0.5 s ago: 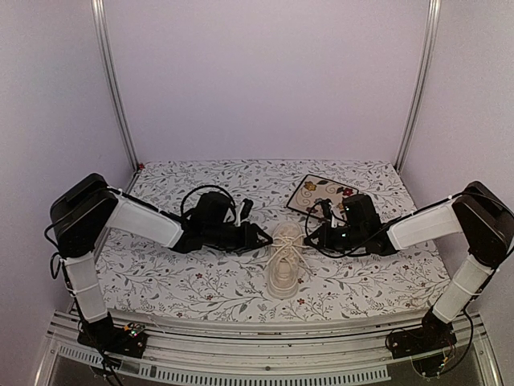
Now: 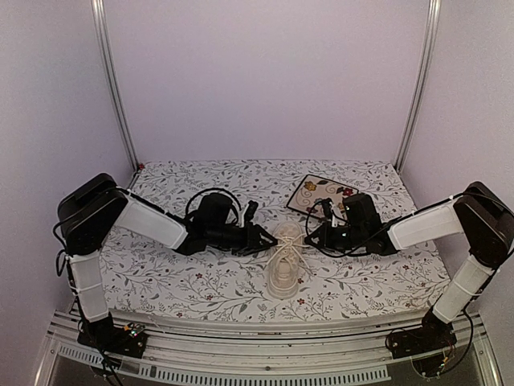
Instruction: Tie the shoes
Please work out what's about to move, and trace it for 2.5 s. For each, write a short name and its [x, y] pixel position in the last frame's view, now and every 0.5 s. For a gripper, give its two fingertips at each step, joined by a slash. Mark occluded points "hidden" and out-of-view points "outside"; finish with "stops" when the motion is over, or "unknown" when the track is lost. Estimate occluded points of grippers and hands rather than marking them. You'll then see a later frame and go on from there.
robot's left gripper: [270, 246]/[276, 242] [267, 250]/[267, 250] [257, 249]/[257, 249] [254, 247]/[254, 247] [246, 222]/[267, 218] [162, 196]/[182, 186]
robot's right gripper: [306, 240]/[307, 240] [310, 240]/[311, 240] [317, 244]/[318, 244] [320, 245]/[320, 245] [318, 218]/[336, 221] [375, 193]/[397, 204]

